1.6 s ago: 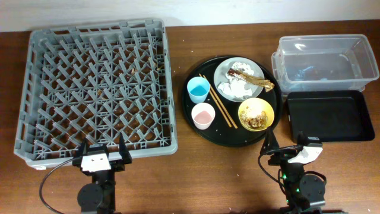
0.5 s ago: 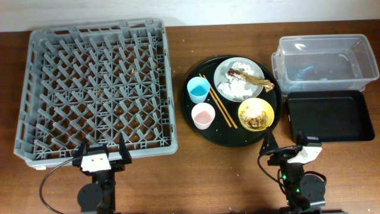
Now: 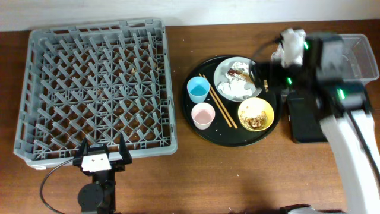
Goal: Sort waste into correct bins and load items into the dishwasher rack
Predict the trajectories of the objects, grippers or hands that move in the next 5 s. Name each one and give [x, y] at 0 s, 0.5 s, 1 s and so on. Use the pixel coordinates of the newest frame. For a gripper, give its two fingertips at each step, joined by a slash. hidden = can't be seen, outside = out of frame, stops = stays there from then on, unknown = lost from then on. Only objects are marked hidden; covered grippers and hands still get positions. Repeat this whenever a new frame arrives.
gold wrapper: [249, 78] [281, 70] [312, 61] [312, 67] stops
crumpled white napkin: [237, 81] [270, 62] [303, 43] [309, 59] [309, 64] stops
yellow bowl: [256, 115] [256, 115] [256, 115] [256, 115] [256, 115] [309, 100] [320, 105] [285, 106] [250, 107] [249, 113] [248, 117]
rice and food scraps: [255, 119] [255, 119] [255, 119] [255, 119] [255, 119] [311, 107] [318, 121] stops
robot's left gripper: [87, 139]/[120, 134] [87, 139]/[120, 134] [87, 139]/[120, 134] [87, 139]/[120, 134] [87, 139]/[120, 134] [87, 139]/[120, 134] [87, 139]/[120, 134] [87, 139]/[120, 134] [88, 139]/[120, 134] [92, 134]/[126, 132] [127, 105]/[152, 107]
robot's right gripper: [253, 66]/[285, 60] [229, 84]/[248, 73] [274, 38]/[274, 37] [300, 47]/[321, 59] [226, 118]/[239, 118] [291, 90]/[291, 90] [327, 97]/[327, 97] [338, 98]/[338, 98] [232, 111]/[232, 111] [216, 96]/[237, 95] [210, 104]/[224, 106]

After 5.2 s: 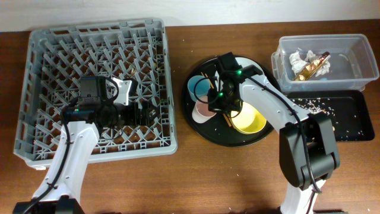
pink cup: [204, 110] [179, 101] [158, 93] [153, 90] hidden [154, 108] stops
blue cup: [198, 89] hidden hidden [198, 89] [198, 89] [198, 88] [175, 74] [147, 71] [142, 71] hidden hidden
robot's left gripper: [137, 112]/[158, 111] [158, 95]/[156, 96] [157, 96]/[154, 96] [139, 99]/[155, 96] [145, 110]/[162, 111] [132, 90]/[150, 88] [135, 76]/[147, 70] [141, 68]/[139, 67] [144, 68]/[141, 67] [145, 73]/[149, 71] [130, 54]/[150, 54]
robot's right gripper: [213, 110]/[213, 110] [179, 84]/[179, 84] [165, 92]/[165, 92] [209, 90]/[230, 92] [214, 97]/[236, 98] [204, 86]/[217, 88] [186, 68]/[186, 68] [158, 66]/[158, 66] [150, 68]/[150, 68] [162, 61]/[170, 61] [197, 65]/[214, 68]

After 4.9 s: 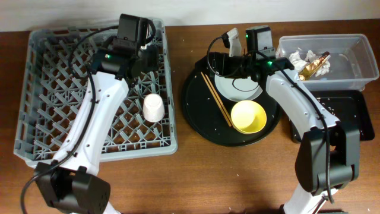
yellow bowl: [248, 117] [248, 117] [248, 117] [248, 117] [248, 118] [247, 119] [155, 41] [122, 15] [138, 35] [148, 50] [149, 52]
robot's left gripper: [133, 55]/[152, 55] [144, 69]/[161, 69] [150, 61]/[181, 61] [195, 86]/[216, 89] [225, 104]/[241, 109] [231, 113]/[236, 115] [166, 35]/[166, 35] [125, 22]/[125, 22] [133, 30]/[135, 30] [145, 22]/[162, 33] [213, 64]/[229, 68]
robot's right gripper: [196, 65]/[213, 68] [198, 68]/[216, 70] [253, 85]/[283, 91] [254, 108]/[282, 115] [334, 94]/[355, 121] stops

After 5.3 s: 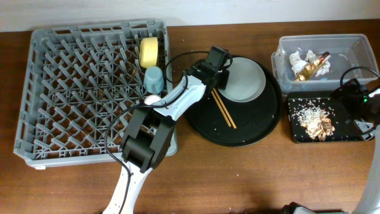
grey plate: [240, 80] hidden hidden [113, 30] [122, 50] [122, 52] [122, 52] [122, 52] [122, 52] hidden [122, 52]
wooden chopstick: [216, 99] [216, 99] [216, 99] [216, 99] [216, 99] [216, 99] [209, 103] [212, 105] [193, 95] [141, 84] [135, 106]
wooden chopstick: [220, 101] [220, 101] [220, 101] [220, 101] [220, 101] [220, 101] [238, 93] [242, 91] [239, 90] stops
robot's left gripper: [214, 73]/[225, 76] [219, 75]/[219, 75] [129, 16]/[129, 16] [99, 29]/[99, 29] [100, 21]/[125, 30] [212, 83]/[232, 87] [222, 94]/[235, 93] [208, 96]/[219, 95] [216, 110]/[216, 110] [125, 78]/[125, 78] [128, 78]/[147, 77]

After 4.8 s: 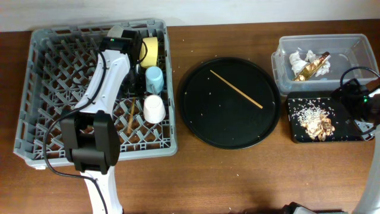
wooden chopstick: [236, 89] [236, 89] [232, 88] [229, 90] [215, 84] [176, 71] [135, 97] [137, 115] stops
robot's left gripper: [123, 99]/[140, 98] [220, 72]/[237, 71] [229, 86]/[241, 83] [223, 88]/[234, 88] [229, 90]/[229, 90] [174, 47]/[174, 47] [135, 93]/[135, 93] [124, 101]/[136, 99] [78, 90]/[119, 86] [83, 143]/[123, 137] [83, 143]/[123, 137]
robot's right gripper: [335, 95]/[355, 122] [335, 95]/[355, 122] [335, 95]/[355, 122] [335, 95]/[355, 122] [335, 95]/[355, 122] [335, 95]/[355, 122] [335, 95]/[355, 122] [335, 95]/[355, 122] [334, 95]/[355, 122] [257, 79]/[290, 85] [274, 125]/[302, 130]

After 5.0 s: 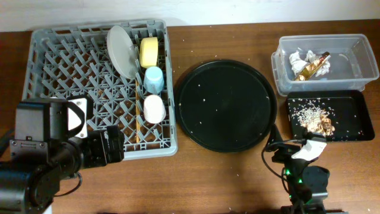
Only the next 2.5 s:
robot's left gripper: [83, 143]/[123, 137] [83, 143]/[123, 137] [82, 131]/[121, 124] [79, 132]/[115, 127] [86, 140]/[119, 133] [86, 139]/[119, 134]

